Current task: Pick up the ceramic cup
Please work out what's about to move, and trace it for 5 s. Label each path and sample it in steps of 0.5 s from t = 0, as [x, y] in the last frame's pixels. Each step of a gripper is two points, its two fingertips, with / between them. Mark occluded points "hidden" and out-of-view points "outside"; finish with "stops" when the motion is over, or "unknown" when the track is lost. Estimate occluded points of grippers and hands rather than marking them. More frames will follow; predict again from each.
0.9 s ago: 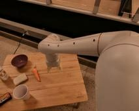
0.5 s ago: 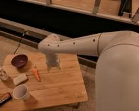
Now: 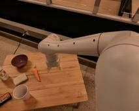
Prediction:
robot's right gripper: [49, 72]/[62, 71] [49, 72]/[62, 71] [49, 72]/[62, 71] [49, 72]/[62, 71] [49, 72]/[62, 71] [49, 72]/[62, 71] [48, 72]/[62, 71] [32, 81]/[46, 74] [24, 86]/[38, 77] [21, 90]/[35, 80] [21, 94]/[34, 83]

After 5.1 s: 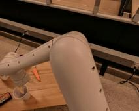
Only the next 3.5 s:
white cup: [22, 92] [22, 92] [22, 93] [22, 88] [21, 80] [19, 72] [19, 73] [21, 79]
robot's right gripper: [22, 94]/[35, 83] [24, 94]/[33, 86] [28, 91]/[29, 89] [28, 86]/[29, 85] [28, 78]/[29, 77] [26, 68]/[27, 68] [26, 69]/[27, 69] [28, 77]/[29, 76]

